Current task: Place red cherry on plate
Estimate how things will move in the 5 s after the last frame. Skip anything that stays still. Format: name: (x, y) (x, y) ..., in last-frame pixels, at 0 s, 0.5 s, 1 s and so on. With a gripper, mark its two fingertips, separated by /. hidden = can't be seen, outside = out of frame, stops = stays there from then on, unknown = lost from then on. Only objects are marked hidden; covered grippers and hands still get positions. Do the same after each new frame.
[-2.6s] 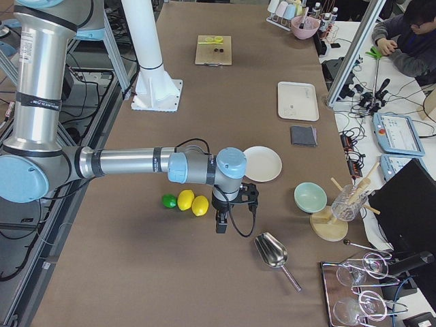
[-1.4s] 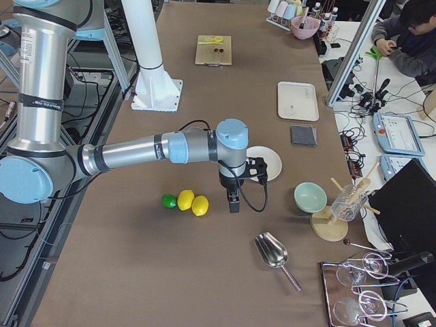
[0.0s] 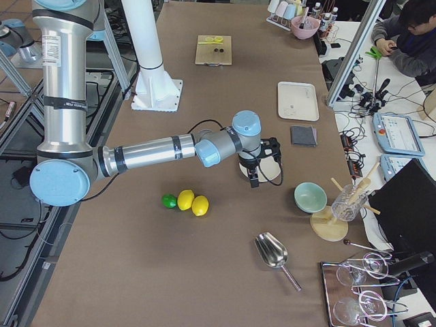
round cream plate: (262, 164) (262, 164) (261, 164) (259, 162) (258, 133) (256, 106) (246, 96) (241, 91) stops
robot's left gripper: outside outside/(259, 1) outside/(259, 1) outside/(259, 1) outside/(259, 1) outside/(258, 2) outside/(258, 2) outside/(257, 2) (250, 7)/(247, 11) (234, 27)/(232, 30) (224, 42)/(222, 47)
robot's right gripper: (250, 167)/(255, 186) (257, 171)/(257, 187) (258, 175)/(258, 186) (258, 177)/(258, 178) (259, 145)/(259, 146) (248, 112)/(248, 113) (237, 101)/(237, 102) (240, 95)/(238, 105) (254, 93)/(253, 107) (268, 114)/(270, 130) (269, 136)/(274, 155)

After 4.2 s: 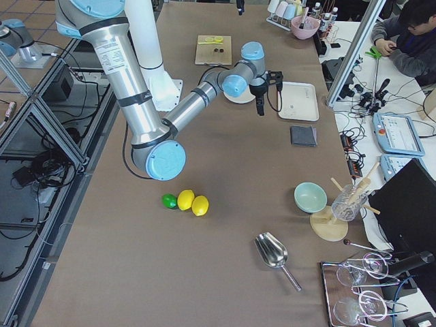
pair of dark red cherries: (219, 50) (219, 50) (219, 50) (219, 50) (220, 50) (221, 50) (229, 60) (237, 73) (244, 86) (247, 92) (247, 92)
robot's left gripper: (243, 15)/(240, 18) (230, 35)/(228, 40) (221, 45)/(219, 50) (217, 47)/(215, 51) (216, 49)/(216, 49) (217, 47)/(217, 47) (228, 61)/(228, 61) (240, 76)/(240, 76) (242, 79)/(242, 81) (243, 66)/(243, 71) (256, 27)/(255, 35)
robot's right gripper: (261, 100)/(262, 115) (269, 123)/(274, 141) (267, 141)/(273, 160) (266, 144)/(273, 163) (266, 144)/(272, 164) (265, 146)/(271, 165) (261, 151)/(266, 171) (256, 158)/(261, 179) (251, 168)/(256, 189) (239, 187)/(246, 209) (223, 208)/(229, 232)

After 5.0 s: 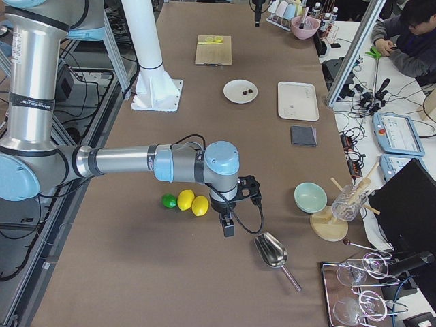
robot's left gripper: (257, 26)/(255, 33) outside outside outside outside stops
robot's right gripper: (222, 209)/(228, 232) (217, 218)/(222, 243) stops

